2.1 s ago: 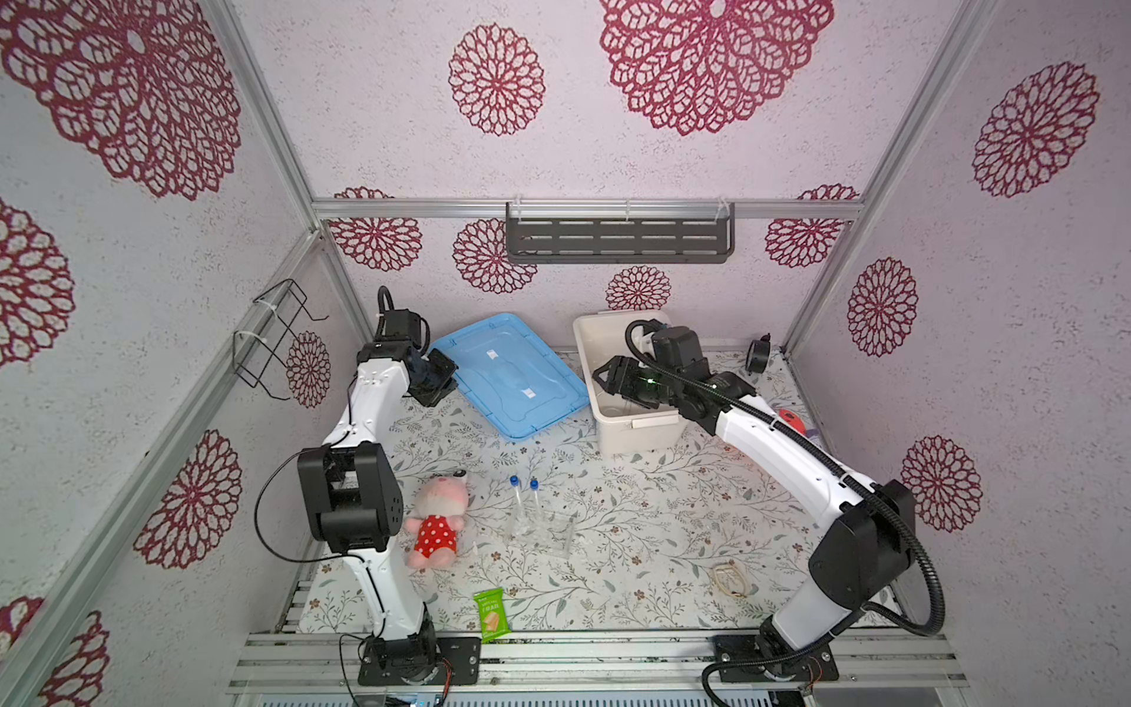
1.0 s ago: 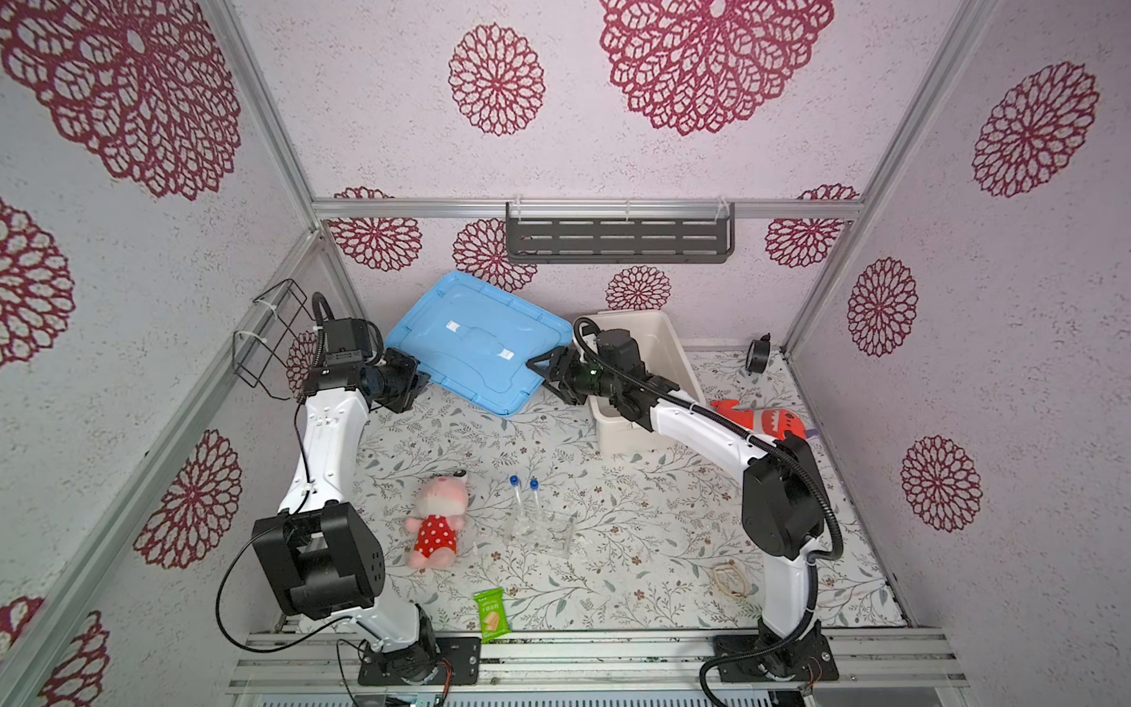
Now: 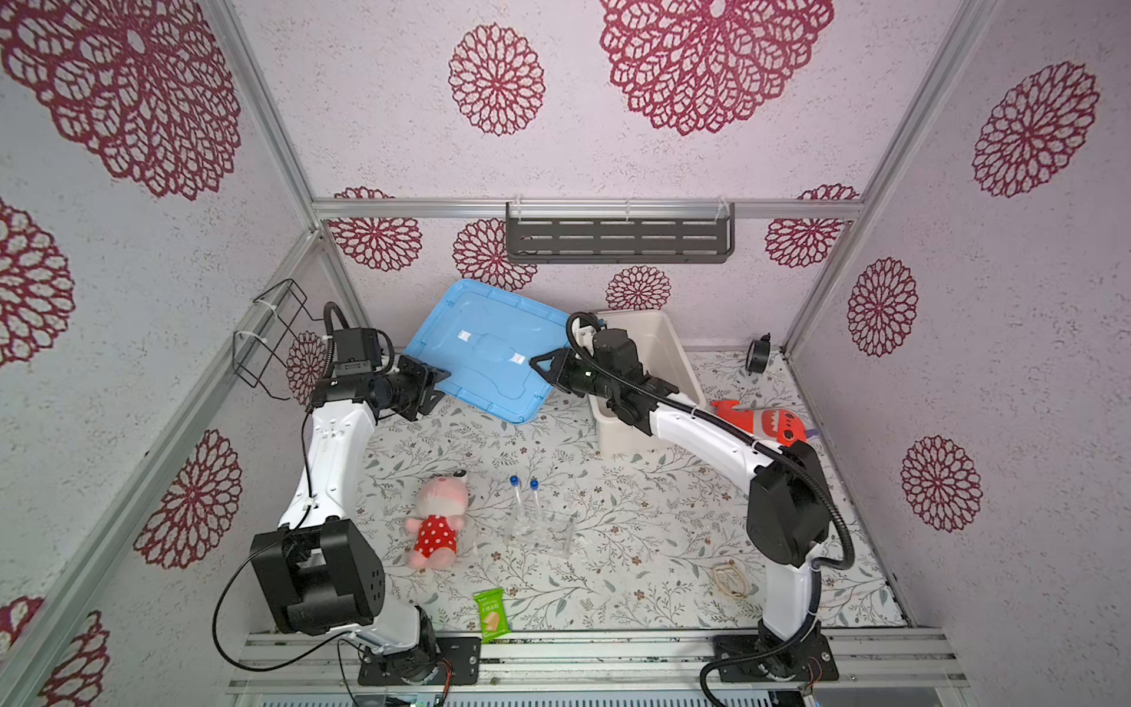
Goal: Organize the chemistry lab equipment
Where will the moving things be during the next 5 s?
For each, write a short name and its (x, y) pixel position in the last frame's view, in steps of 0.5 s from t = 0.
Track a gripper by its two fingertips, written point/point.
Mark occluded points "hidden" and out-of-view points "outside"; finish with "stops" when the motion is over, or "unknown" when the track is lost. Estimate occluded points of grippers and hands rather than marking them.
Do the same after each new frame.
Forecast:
blue plastic lid: (488, 350) (553, 336) (635, 323) (656, 309) (647, 334) (640, 334) (639, 344) (638, 354) stops
robot's left gripper: (444, 392)/(449, 373) (469, 385)/(481, 357) (527, 385)/(544, 360) (542, 370)/(557, 345) (549, 365)/(563, 340) (544, 365)/(557, 341) (540, 376)/(553, 353) (541, 395)/(557, 373) (550, 400)/(569, 378) (567, 391)/(589, 371) (570, 399)/(593, 382)
robot's right gripper: (530, 361)/(535, 364) (589, 351)/(596, 353) (675, 345)/(684, 344) (691, 342)/(699, 336) (663, 345)/(666, 338) (642, 346)/(641, 340) (647, 378)/(645, 362) (653, 401)/(651, 376) (640, 421)/(644, 391) (684, 368)/(716, 359) (689, 386)/(722, 389)

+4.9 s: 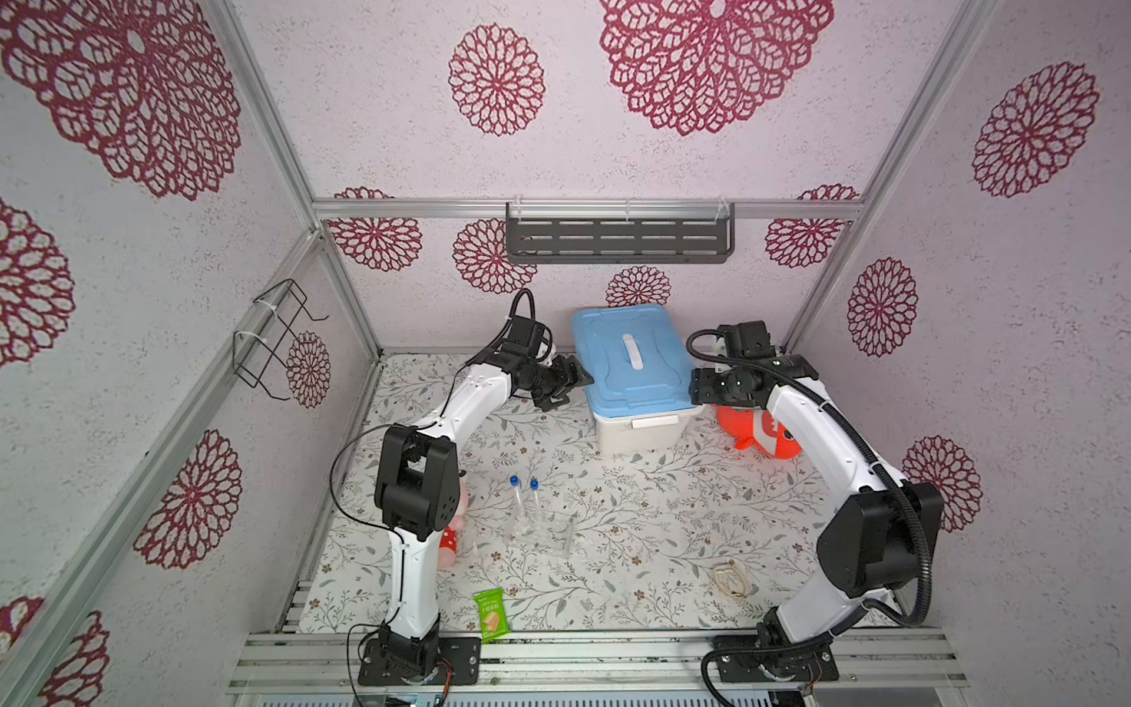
robot's left gripper: (570, 399)/(593, 381) (569, 399)/(592, 383) (571, 400)/(595, 385) (574, 410)/(599, 395) (570, 410)/(597, 394) (570, 400)/(595, 384) (575, 389)/(596, 376) (592, 394)/(612, 383) (608, 419)/(630, 408) (606, 434)/(631, 419) (547, 378)/(572, 362)
robot's right gripper: (692, 390)/(725, 392) (681, 382)/(713, 386) (684, 387)/(716, 391) (686, 397)/(718, 400) (690, 396)/(722, 404) (675, 397)/(696, 407) (683, 359)/(707, 368) (671, 348)/(690, 354) (658, 344)/(675, 347) (639, 346)/(658, 350) (682, 328)/(705, 336)

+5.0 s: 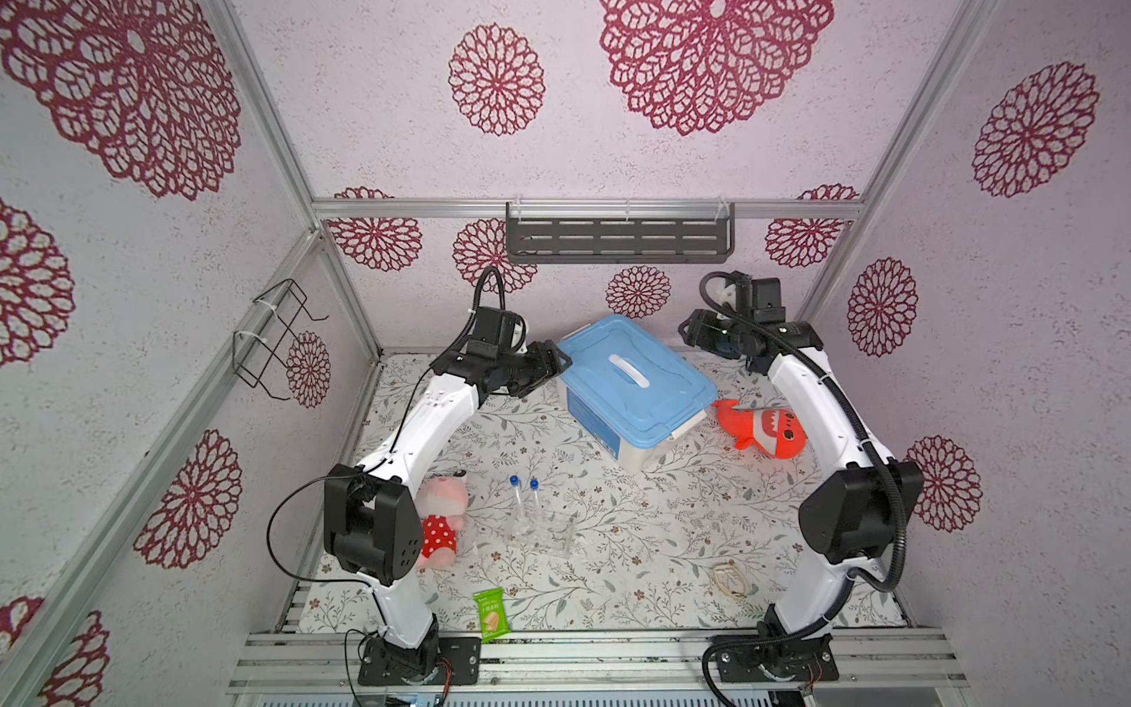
blue plastic lid: (634, 378) (634, 378) (631, 378) (622, 374) (606, 379) (594, 384) (597, 391) stops
white storage bin: (631, 394) (631, 394) (629, 394) (622, 391) (606, 397) (594, 403) (597, 408) stops
robot's left gripper: (547, 378)/(572, 362) (538, 369)/(557, 358) (543, 368)/(555, 361) (530, 408)/(544, 400) (502, 366)/(521, 353) (511, 383)/(525, 373) (519, 405)/(533, 393) (507, 414)/(526, 392) (493, 381)/(511, 360) (508, 394)/(524, 378) (504, 402)/(521, 387)
robot's right gripper: (682, 328)/(704, 336) (707, 371)/(728, 388) (699, 385)/(713, 399) (692, 375)/(704, 384) (679, 367)/(690, 373) (661, 364)/(673, 369) (655, 359)/(671, 364) (660, 353)/(684, 364) (671, 377)/(694, 393) (662, 384)/(681, 396) (657, 383)/(675, 390)

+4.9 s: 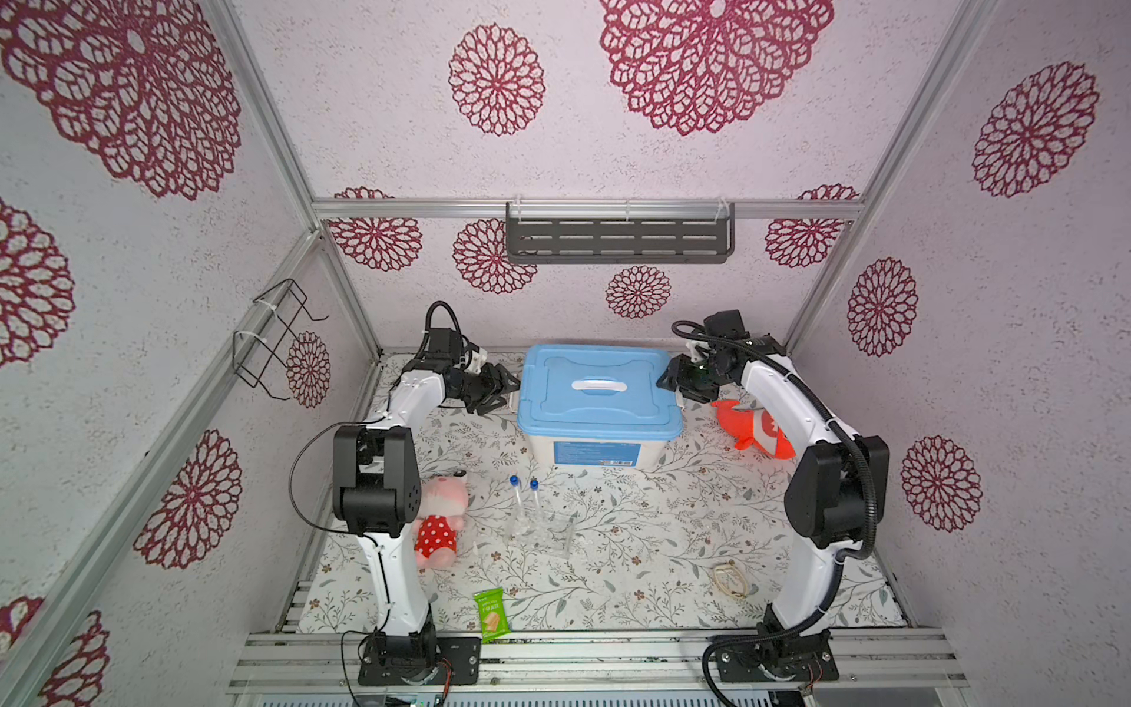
robot's left gripper: (507, 401)/(524, 386) (497, 396)/(517, 380) (494, 396)/(513, 379) (507, 403)/(527, 384) (518, 396)/(533, 385) (517, 393)/(535, 388) (512, 394)/(544, 389) (442, 350)/(488, 337) (395, 444)/(441, 430) (399, 459)/(444, 450) (401, 440)/(445, 434)
robot's right gripper: (657, 384)/(676, 392) (659, 380)/(675, 386) (655, 381)/(672, 385) (655, 380)/(671, 384) (655, 379)/(670, 383) (655, 379)/(670, 383) (646, 378)/(669, 383) (651, 346)/(693, 355) (729, 408)/(775, 418) (740, 471)/(787, 480) (731, 445)/(776, 452)

